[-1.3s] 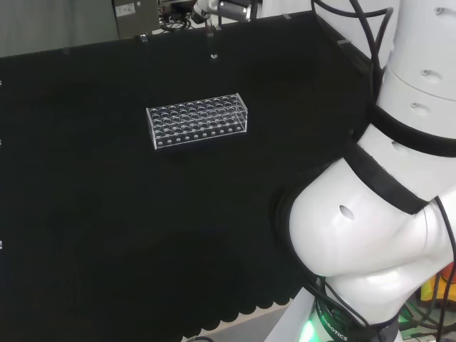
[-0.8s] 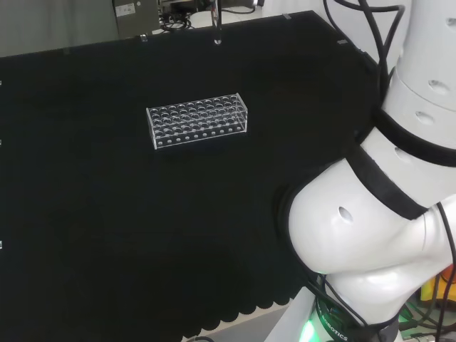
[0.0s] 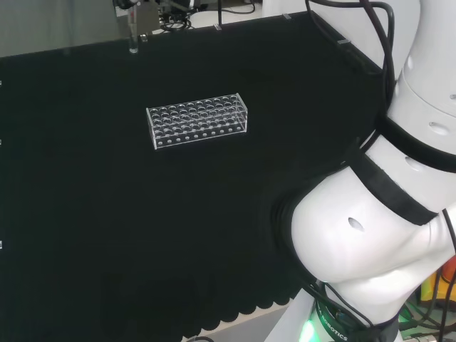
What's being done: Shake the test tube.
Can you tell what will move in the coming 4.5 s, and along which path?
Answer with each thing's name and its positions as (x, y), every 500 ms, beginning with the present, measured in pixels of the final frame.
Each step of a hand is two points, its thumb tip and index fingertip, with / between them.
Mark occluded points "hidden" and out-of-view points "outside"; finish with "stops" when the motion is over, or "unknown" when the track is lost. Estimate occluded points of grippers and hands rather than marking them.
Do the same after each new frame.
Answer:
clear test tube: (133, 26) (190, 32) (247, 38) (249, 39) (214, 36) (180, 34) (171, 37) (222, 43) (239, 42) (256, 40)
robot hand: (120, 5)/(133, 2) (177, 12)/(188, 8) (234, 18)/(244, 13) (236, 19)/(246, 14) (202, 16)/(213, 12) (167, 14)/(180, 10) (160, 15)/(171, 12) (209, 25)/(219, 20) (226, 23)/(237, 18) (243, 21)/(254, 16)

